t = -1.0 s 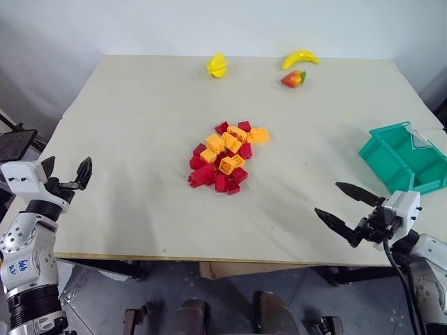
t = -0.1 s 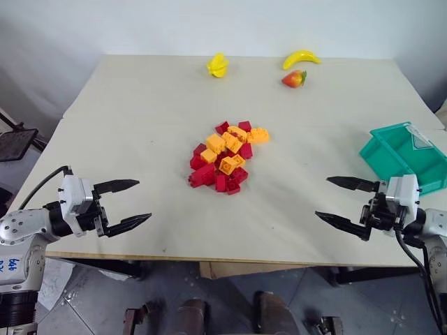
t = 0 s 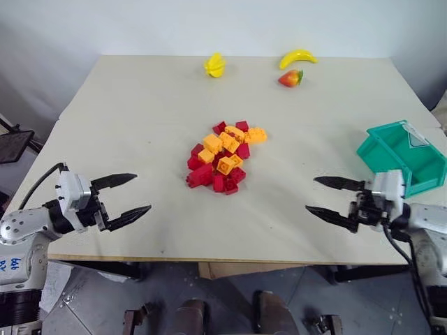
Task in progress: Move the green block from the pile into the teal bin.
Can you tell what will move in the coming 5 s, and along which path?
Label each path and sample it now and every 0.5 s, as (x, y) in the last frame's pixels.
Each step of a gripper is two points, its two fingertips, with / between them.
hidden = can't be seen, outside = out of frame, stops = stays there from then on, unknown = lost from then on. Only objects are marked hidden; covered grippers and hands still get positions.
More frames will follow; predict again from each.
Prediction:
green block: hidden hidden (209, 149) (209, 149) (213, 148) (215, 147) (218, 146) (217, 145) (219, 142) (264, 146) (303, 181)
tall orange block: (212, 144) (212, 144) (206, 134) (200, 125) (202, 122) (205, 122) (207, 121) (211, 121) stops
small orange block: (205, 156) (205, 156) (200, 160) (198, 161) (202, 161) (204, 161) (205, 161) (198, 167) stops
small orange block: (225, 165) (225, 164) (244, 161) (246, 167) (248, 171) (250, 171) (252, 170) (255, 171) (255, 171) hidden hidden
red block: (194, 163) (194, 163) (179, 169) (173, 172) (176, 173) (178, 172) (180, 171) (183, 170) stops
left gripper: (138, 175)/(152, 206) (136, 171)/(154, 198) (133, 162)/(155, 186) (130, 156)/(153, 178) (143, 151)/(164, 172) (182, 137)/(199, 158) (213, 134)/(226, 150) (213, 139)/(222, 154) (214, 136)/(222, 149) (262, 140)/(265, 160) (307, 175)/(301, 201)
right gripper: (313, 179)/(305, 206) (227, 167)/(227, 174) (216, 141)/(217, 145) (227, 147)/(228, 151) (266, 153)/(260, 164) (296, 163)/(282, 182) (318, 172)/(297, 197) (318, 174)/(295, 199) (320, 179)/(297, 202) (357, 184)/(326, 204) (381, 188)/(344, 205)

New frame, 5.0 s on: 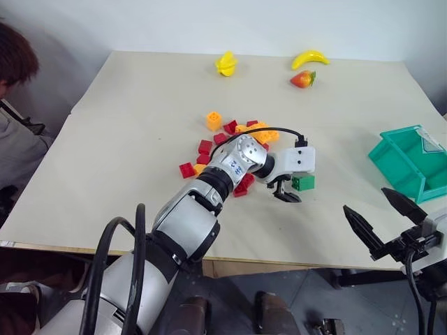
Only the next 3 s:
green block: (303, 181) (301, 187) (300, 187) (312, 180) (345, 162) (420, 145) (437, 146)
tall orange block: (214, 121) (209, 121) (209, 121) (207, 121) (208, 121) (207, 121) (203, 121)
left gripper: (307, 175)/(301, 201) (270, 137)/(269, 171) (192, 138)/(199, 171) (182, 162)/(193, 193) (201, 145)/(215, 176) (220, 136)/(236, 165) (223, 137)/(240, 165)
right gripper: (381, 188)/(344, 205) (372, 181)/(340, 203) (337, 174)/(321, 201) (315, 164)/(308, 187) (350, 157)/(338, 170) (427, 147)/(406, 149) (442, 147)/(425, 148)

